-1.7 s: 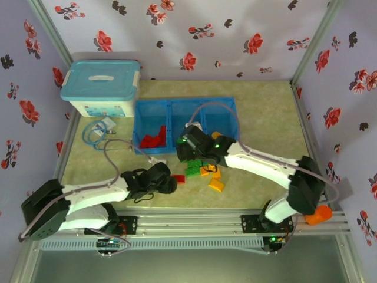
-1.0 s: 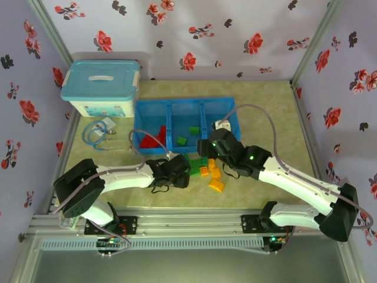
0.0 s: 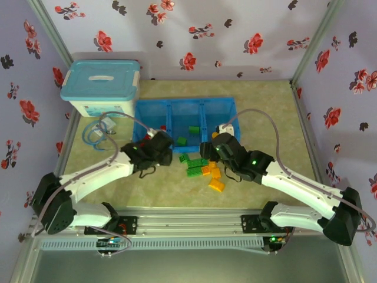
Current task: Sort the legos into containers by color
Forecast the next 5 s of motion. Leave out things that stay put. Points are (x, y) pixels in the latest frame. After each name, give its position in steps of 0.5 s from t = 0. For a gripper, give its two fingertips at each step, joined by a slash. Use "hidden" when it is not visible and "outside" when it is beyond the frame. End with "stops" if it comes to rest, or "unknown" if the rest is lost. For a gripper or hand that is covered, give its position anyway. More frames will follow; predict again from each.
small yellow lego brick: (216, 173) (216, 173) (216, 173) (216, 173) hidden hidden hidden hidden (224, 124) stops
long green lego brick: (194, 172) (194, 172) (194, 172) (194, 172) (194, 172) (194, 172) (194, 172) (194, 172) (194, 172) (191, 176) (187, 181)
robot's left gripper: (159, 154)/(168, 155) (136, 135)/(153, 133) (130, 118)/(149, 116) (133, 150)/(150, 148) (135, 158)/(151, 155) (137, 162)/(153, 160) (150, 171)/(166, 171) (163, 177)/(179, 179) (181, 170)/(196, 173) (184, 169)/(194, 171) (175, 177)/(185, 179)
robot's right gripper: (205, 145)/(219, 145) (202, 149)/(218, 149) (202, 158)/(220, 157) (208, 167)/(223, 167) (210, 173)/(223, 173) (215, 172)/(222, 172) (222, 133)/(228, 134) (212, 129)/(230, 131) (220, 146)/(236, 149) (223, 149)/(238, 153) (222, 149)/(237, 153)

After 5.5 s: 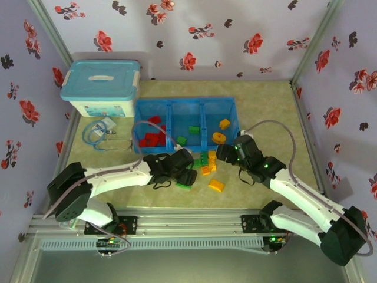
small green lego brick: (194, 130) (194, 130) (194, 130) (194, 130) (194, 130) (194, 130) hidden (194, 120) stops
long green lego brick: (184, 185) hidden hidden hidden hidden hidden (192, 131) stops
robot's left gripper: (176, 169)/(192, 175) (174, 176)/(191, 183) (178, 179)/(194, 185) (179, 182)/(191, 187) (180, 158)/(193, 162) (176, 129)/(189, 131) (174, 118)/(193, 121) (163, 129)/(181, 132) (158, 139)/(176, 141) (156, 144)/(173, 146) (159, 166)/(175, 170)
robot's right gripper: (221, 149)/(236, 153) (222, 151)/(238, 155) (223, 152)/(238, 156) (223, 153)/(239, 157) (224, 155)/(239, 159) (222, 160)/(237, 164) (219, 167)/(234, 170) (212, 181)/(228, 180) (210, 189)/(220, 185) (207, 169)/(213, 168) (217, 138)/(224, 138)

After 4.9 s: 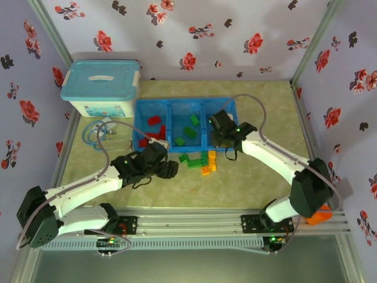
square green lego brick: (184, 158) (184, 158) (184, 158) hidden hidden hidden hidden hidden (186, 116) stops
robot's left gripper: (158, 162)/(175, 166) (162, 170)/(178, 172) (169, 165)/(185, 167) (174, 161)/(188, 161) (178, 158)/(189, 159) (180, 158)/(186, 158) (180, 157)/(185, 157) (179, 135)/(184, 135) (171, 127)/(187, 127) (163, 143)/(179, 145) (159, 149)/(175, 150)
robot's right gripper: (217, 140)/(223, 140) (209, 128)/(227, 128) (214, 138)/(235, 139) (222, 150)/(240, 153) (224, 152)/(241, 156) (224, 153)/(241, 157) (224, 153)/(241, 157) (221, 155)/(238, 159) (219, 158)/(235, 161) (216, 161)/(229, 163) (207, 154)/(218, 156)

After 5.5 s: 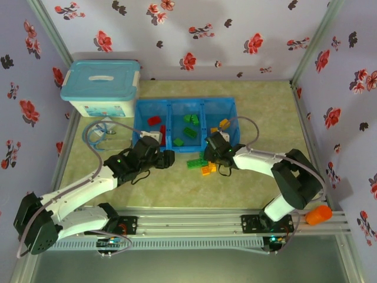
robot's left gripper: (157, 153)/(172, 154) (157, 153)/(172, 154) (161, 156)/(176, 158) (168, 165)/(183, 169) (174, 169)/(187, 175) (186, 163)/(198, 170) (188, 159)/(198, 165) (187, 169)/(197, 175) (187, 164)/(200, 171) (185, 171)/(195, 177) (185, 170)/(190, 173)
robot's right gripper: (209, 154)/(219, 156) (211, 155)/(217, 156) (221, 141)/(227, 142) (220, 128)/(230, 130) (217, 135)/(234, 138) (231, 141)/(247, 146) (236, 148)/(252, 153) (236, 148)/(252, 153) (236, 148)/(251, 154) (238, 152)/(252, 157) (237, 152)/(251, 158)

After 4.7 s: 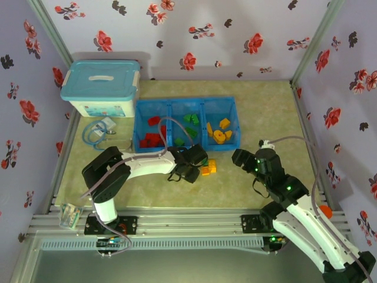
dark green lego brick: (204, 159) (204, 159) (204, 159) (204, 159) hidden hidden hidden hidden hidden hidden (186, 139)
robot's left gripper: (187, 173)/(193, 176) (181, 154)/(187, 156) (172, 127)/(177, 128) (167, 121)/(183, 124) (158, 133)/(174, 136) (155, 149)/(170, 152) (154, 151)/(169, 154) (154, 153)/(169, 155) (155, 153)/(169, 156) (155, 155)/(169, 158) (163, 162)/(177, 168)
robot's right gripper: (237, 152)/(251, 158) (235, 153)/(248, 158) (228, 155)/(240, 160) (221, 157)/(234, 161) (207, 157)/(221, 157) (197, 155)/(208, 154) (199, 159)/(208, 157) (199, 161)/(204, 160) (189, 150)/(193, 149) (185, 130)/(190, 129) (182, 130)/(200, 127)

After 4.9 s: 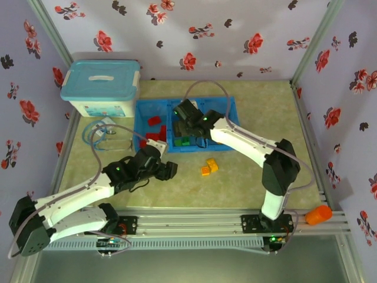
square orange lego brick: (206, 170) (206, 170) hidden hidden hidden hidden hidden hidden hidden (217, 137) (217, 140)
robot's left gripper: (160, 160)/(175, 165) (181, 166)/(195, 175) (197, 166)/(210, 175) (198, 167)/(211, 175) (199, 168)/(210, 175) (200, 169)/(208, 174) (200, 167)/(207, 171) (207, 149)/(214, 153) (211, 126)/(219, 129) (208, 124)/(223, 130) (193, 130)/(208, 137)
robot's right gripper: (179, 129)/(197, 125) (201, 133)/(221, 131) (218, 141)/(238, 142) (224, 144)/(244, 147) (228, 146)/(248, 149) (228, 148)/(247, 150) (227, 147)/(246, 150) (234, 147)/(253, 152) (244, 153)/(263, 159) (241, 155)/(260, 160) (222, 163)/(242, 164)

